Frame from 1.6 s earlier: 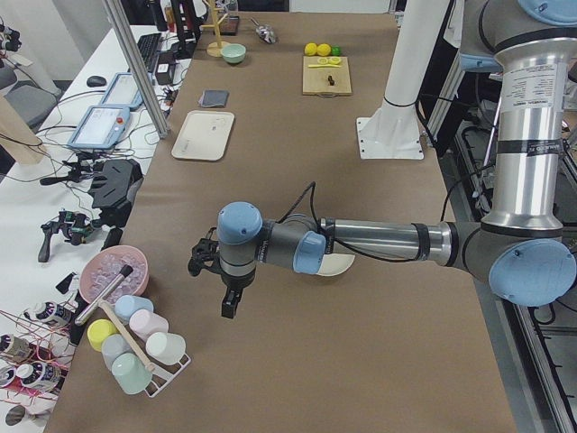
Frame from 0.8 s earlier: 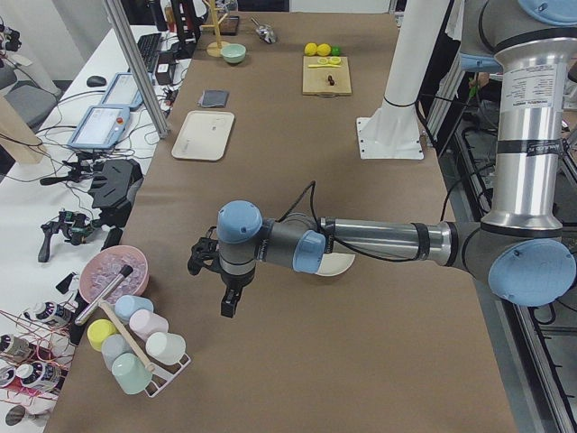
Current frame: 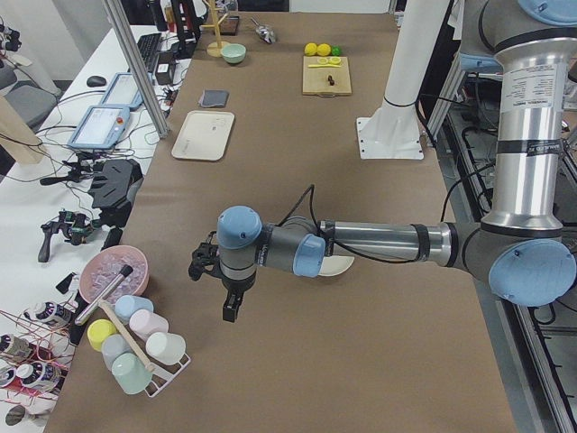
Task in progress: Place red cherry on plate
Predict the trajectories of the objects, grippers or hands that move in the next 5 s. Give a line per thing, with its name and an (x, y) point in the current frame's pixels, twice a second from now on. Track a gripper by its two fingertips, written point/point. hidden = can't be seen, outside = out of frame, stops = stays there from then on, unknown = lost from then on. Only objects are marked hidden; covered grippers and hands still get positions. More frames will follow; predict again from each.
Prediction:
robot's left gripper: (233, 315)/(244, 285) (234, 319)/(245, 288) (235, 320)/(245, 289) (234, 319)/(245, 288) (229, 306)/(241, 276) (224, 302)/(239, 273) (240, 296)/(251, 266) (276, 284)/(284, 256) (298, 276)/(307, 251) (306, 273)/(314, 252) (310, 272)/(316, 255)

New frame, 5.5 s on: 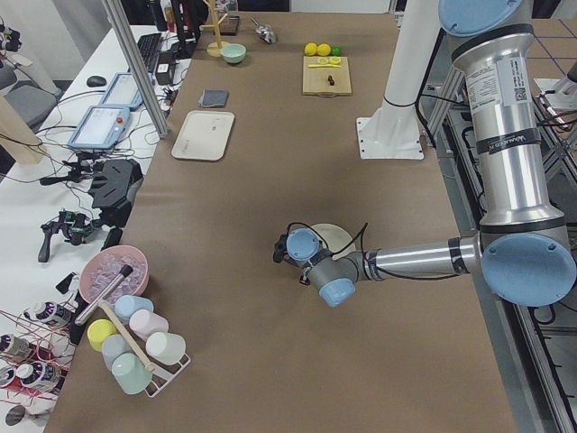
round cream plate: (326, 250) (326, 247) (317, 236) (289, 209) (265, 183) (262, 161) (276, 142) (283, 133) stops
robot's left gripper: (311, 276)/(317, 258) (314, 272)/(316, 267) (318, 265)/(318, 264) (290, 245)/(290, 244) (254, 202)/(254, 201) (270, 161)/(270, 160) (289, 149)/(289, 149) (289, 148)/(289, 148) (289, 153)/(287, 146) (267, 160)/(265, 142) (252, 171)/(252, 152)
robot's right gripper: outside outside outside outside outside outside outside (286, 9)/(289, 3) (285, 27)/(288, 21) (291, 46)/(294, 39) (306, 62)/(309, 54)

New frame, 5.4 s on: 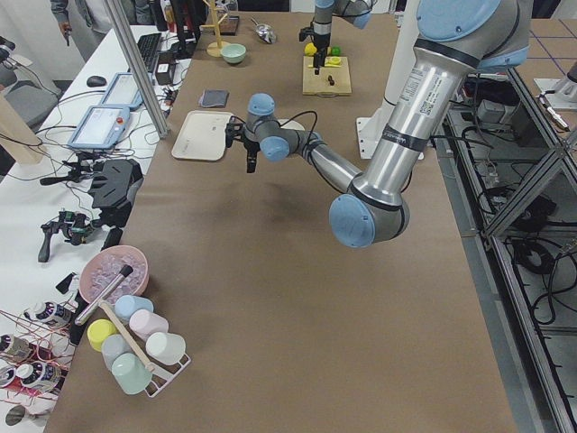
dark red cherry pair: (331, 80) (331, 80) (331, 80) (331, 80) (331, 80) (331, 80) (329, 80) (323, 84) (314, 90) (304, 96) (299, 110)
robot's left gripper: (249, 172)/(250, 153) (247, 171)/(248, 153) (243, 172)/(244, 153) (243, 171)/(244, 153) (243, 172)/(244, 153) (243, 173)/(244, 154) (243, 171)/(244, 152) (242, 170)/(244, 151) (237, 175)/(238, 156) (216, 204)/(222, 184) (204, 239)/(213, 218)
robot's right gripper: (317, 73)/(322, 65) (327, 83)/(335, 75) (328, 82)/(338, 74) (328, 81)/(338, 73) (327, 82)/(336, 73) (326, 83)/(334, 75) (327, 82)/(330, 79) (322, 79)/(324, 77) (314, 83)/(316, 82) (303, 98)/(305, 96) (293, 119)/(294, 118)

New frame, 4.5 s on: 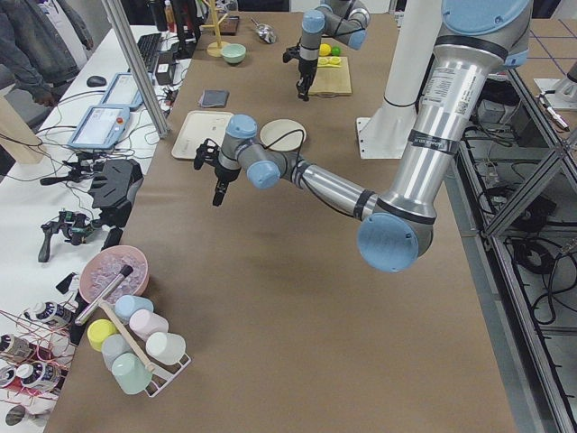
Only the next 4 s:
dark red cherry pair: (304, 97) (298, 111) (293, 125) (288, 137) stops
robot's left gripper: (216, 204)/(222, 185) (204, 240)/(213, 218) (205, 249)/(215, 227) (206, 251)/(215, 229) (209, 253)/(218, 230) (214, 263)/(224, 239) (214, 283)/(227, 256) (216, 296)/(228, 267) (218, 300)/(230, 270)
robot's right gripper: (303, 98)/(305, 97) (293, 120)/(294, 118) (288, 135)/(289, 133) (289, 137)/(291, 133) (284, 121)/(289, 111) (282, 74)/(286, 62) (271, 30)/(271, 20) (281, 3)/outside (281, 9)/(279, 2)

